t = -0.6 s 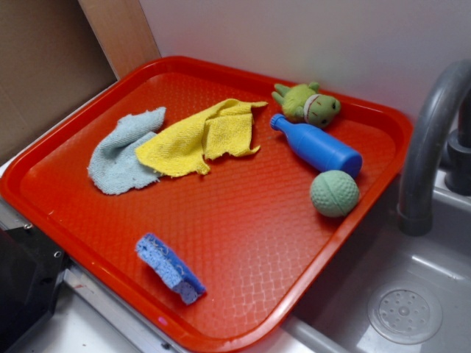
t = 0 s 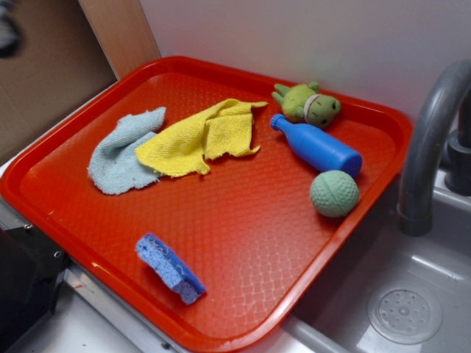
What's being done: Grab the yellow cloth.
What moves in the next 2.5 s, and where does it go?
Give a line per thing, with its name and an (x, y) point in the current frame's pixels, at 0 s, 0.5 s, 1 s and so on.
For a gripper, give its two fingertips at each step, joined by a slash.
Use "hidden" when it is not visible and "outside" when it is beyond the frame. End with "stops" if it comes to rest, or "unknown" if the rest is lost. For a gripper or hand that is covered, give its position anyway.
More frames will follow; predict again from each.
yellow cloth: (200, 138) (200, 138) (202, 139) (180, 111) (159, 83) (142, 60)
light blue cloth: (127, 154) (127, 154) (127, 156) (118, 144) (109, 133) (102, 124)
robot's right gripper: outside/(17, 37) (135, 65)/(149, 88) (169, 128)/(187, 154) (175, 136)/(188, 153) (160, 127)/(167, 134) (99, 37)/(108, 37)

